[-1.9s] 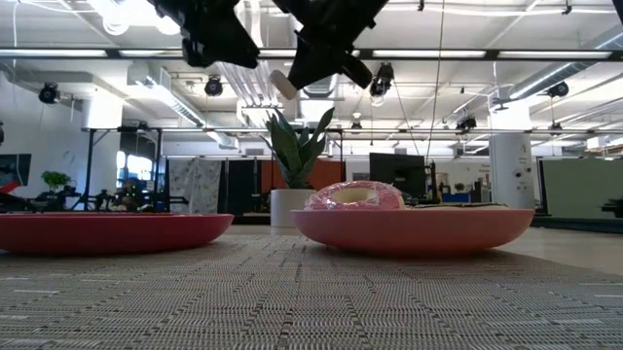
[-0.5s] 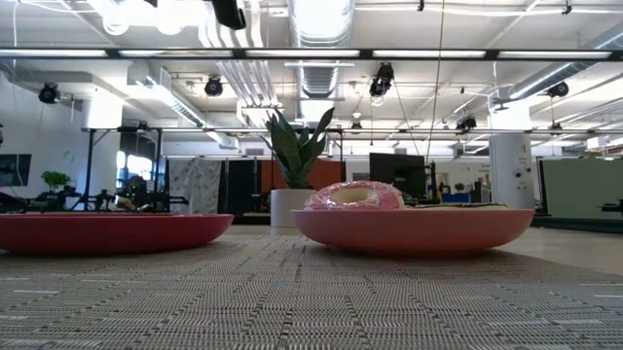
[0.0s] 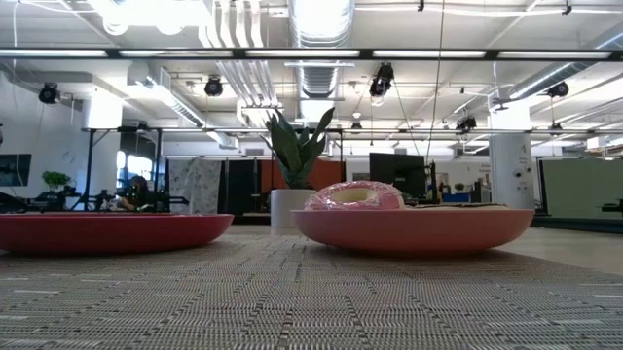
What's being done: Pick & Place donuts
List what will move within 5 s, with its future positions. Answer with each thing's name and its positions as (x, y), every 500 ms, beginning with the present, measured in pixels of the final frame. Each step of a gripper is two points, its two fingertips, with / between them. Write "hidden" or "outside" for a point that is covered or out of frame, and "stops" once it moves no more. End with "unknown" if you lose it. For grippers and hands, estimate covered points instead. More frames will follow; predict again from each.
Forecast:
robot's left gripper: outside outside outside outside outside outside outside outside outside outside (205, 30)/(205, 27)

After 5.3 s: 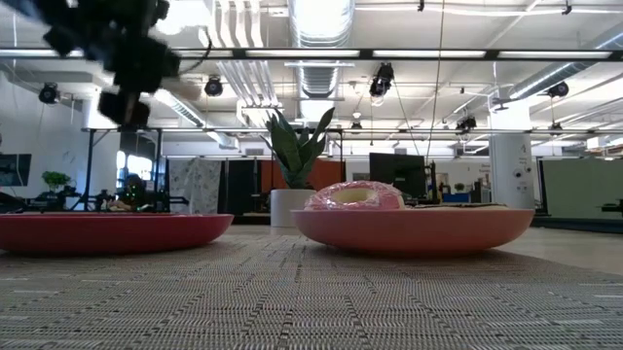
small chocolate-drizzled donut: (181, 87) (144, 164) (124, 212) hidden hidden hidden hidden hidden (97, 150) (116, 89) (152, 57)
robot's left gripper: (176, 86)/(177, 84) (143, 162)/(144, 159) (122, 196)/(128, 181) (128, 197)/(133, 184) (137, 173)/(126, 169) (128, 204)/(113, 206) (136, 231)/(121, 236) (130, 212)/(129, 212) (35, 134)/(35, 134) (138, 73)/(138, 73) (152, 44)/(152, 44)
robot's right gripper: outside (297, 22)/(313, 34) (297, 34)/(314, 46) (297, 35)/(314, 46) (300, 44)/(316, 54) (302, 48)/(319, 58) (304, 50)/(320, 60) (304, 52)/(321, 61) (278, 38)/(290, 47) (224, 50)/(234, 67) (176, 37)/(185, 51)

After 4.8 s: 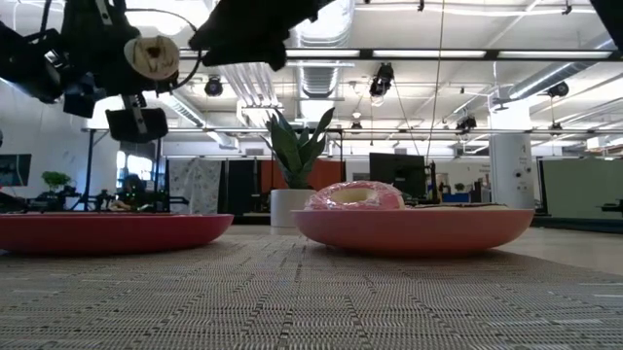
small chocolate-drizzled donut: (152, 57) (153, 57) (151, 61) (164, 86) (177, 111) (150, 134) (141, 192) (153, 208) (163, 211) hidden hidden
red plate: (105, 232) (105, 232) (105, 232) (105, 232) (105, 232) (105, 232) (105, 232) (113, 232) (119, 231) stops
robot's left gripper: (152, 43)/(152, 43) (152, 44)/(152, 44) (151, 49)/(151, 49) (155, 51)/(154, 49) (179, 92)/(176, 69) (161, 19)/(159, 8) outside outside (147, 3)/outside (143, 12)/(141, 1) (125, 57)/(124, 47)
robot's right gripper: (190, 43)/(200, 56) (168, 35)/(175, 47) (165, 49)/(170, 59) (162, 62)/(164, 65) (183, 104)/(183, 104) (161, 130)/(161, 130) (141, 194)/(142, 195) (141, 210)/(153, 217) (154, 193)/(174, 204) (214, 198)/(231, 202) (220, 131)/(232, 136)

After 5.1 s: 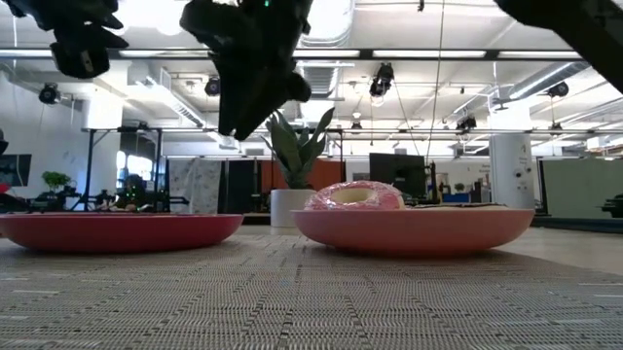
red plate: (119, 231) (119, 231) (119, 231) (119, 231) (119, 231) (119, 231) (119, 231) (119, 231) (119, 231) (119, 231) (131, 230)
grey woven placemat: (297, 294) (297, 294) (297, 294) (297, 294) (297, 294) (297, 294) (297, 294) (297, 294) (297, 294) (297, 294) (310, 291)
robot's left gripper: (125, 56)/(123, 45) (114, 57)/(110, 44) (34, 56)/(25, 42) (6, 71)/outside outside (3, 94)/outside (43, 107)/(12, 95) (54, 158)/(9, 153) outside outside outside
robot's right gripper: (225, 130)/(236, 135) (294, 101)/(301, 106) (373, 47)/(377, 51) (354, 22)/(369, 32) (210, 40)/(225, 52) (191, 3)/(196, 17) outside outside/(411, 7) outside outside outside

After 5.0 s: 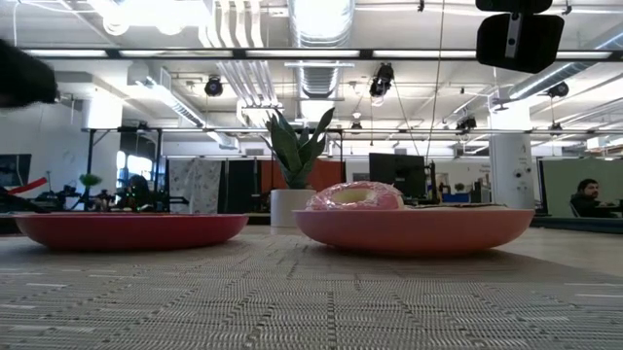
small blue-frosted donut: hidden hidden hidden hidden hidden hidden (149, 94) (145, 152) (144, 187) hidden hidden
robot's left gripper: outside outside outside outside outside outside (125, 36)/(124, 2) outside outside outside (77, 102)/(68, 77)
robot's right gripper: outside outside outside outside outside outside (155, 97)/(155, 98) (136, 154)/(138, 157) (153, 184)/(155, 187) (143, 136)/(156, 149) (205, 143)/(218, 150)

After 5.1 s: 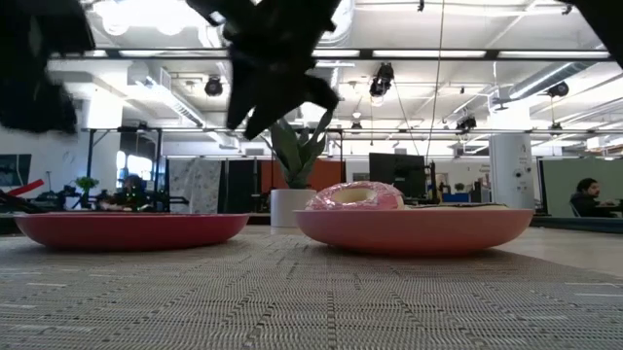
small orange-frosted donut: hidden hidden hidden (136, 199) (171, 110) (204, 38) (224, 39) (230, 43) (169, 100) (129, 162) (140, 201)
robot's left gripper: (68, 126)/(56, 100) (97, 201)/(97, 194) (90, 235)/(86, 231) (130, 202)/(130, 201) (178, 40)/(178, 40) (200, 33)/(200, 33) (218, 35)/(218, 35) (203, 41)/(202, 34) (92, 16)/outside (70, 9)/outside (67, 27)/(68, 6)
robot's right gripper: (230, 131)/(243, 138) (312, 116)/(333, 124) (336, 116)/(359, 126) (298, 88)/(318, 106) (228, 32)/(246, 60) (218, 18)/(243, 55) (225, 29)/(241, 53) (238, 48)/(238, 49) (197, 94)/(197, 94) (144, 179)/(144, 179) (154, 202)/(155, 202)

